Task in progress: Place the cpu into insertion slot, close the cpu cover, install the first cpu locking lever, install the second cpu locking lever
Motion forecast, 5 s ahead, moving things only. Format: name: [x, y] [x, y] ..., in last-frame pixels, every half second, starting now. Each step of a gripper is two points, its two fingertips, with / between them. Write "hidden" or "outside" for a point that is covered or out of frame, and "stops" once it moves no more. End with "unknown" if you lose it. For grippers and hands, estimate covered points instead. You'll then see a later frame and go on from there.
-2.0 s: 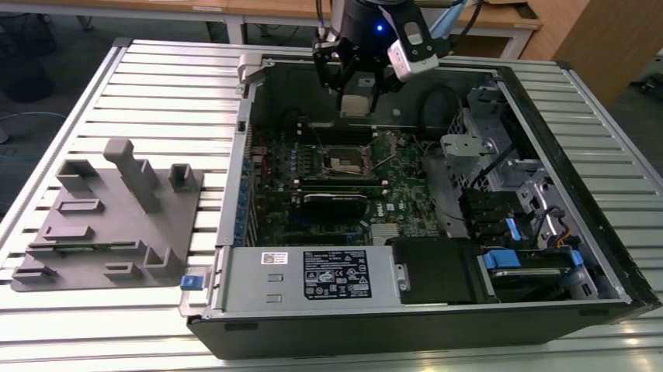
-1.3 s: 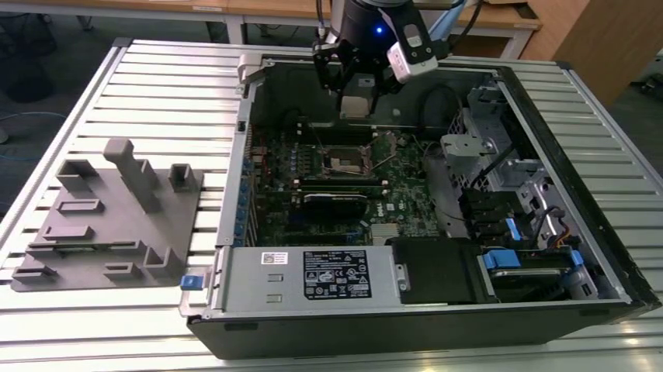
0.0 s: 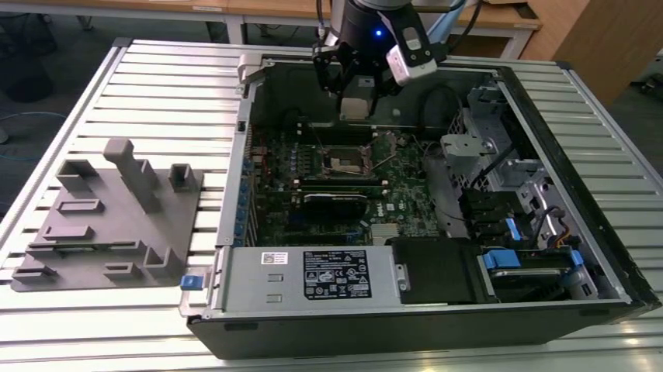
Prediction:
silver CPU chip: [354, 109] [354, 110] [353, 111] [353, 113] [353, 115] [352, 116] [352, 118] [352, 122] [351, 126] stops
gripper: [367, 122]/[340, 120] [367, 123]/[339, 121] [366, 124]/[339, 122] [366, 124]/[339, 123] [366, 124]/[339, 123] [366, 126]/[339, 125] [365, 129]/[339, 128] [364, 133]/[338, 132] [364, 137]/[338, 136] stops

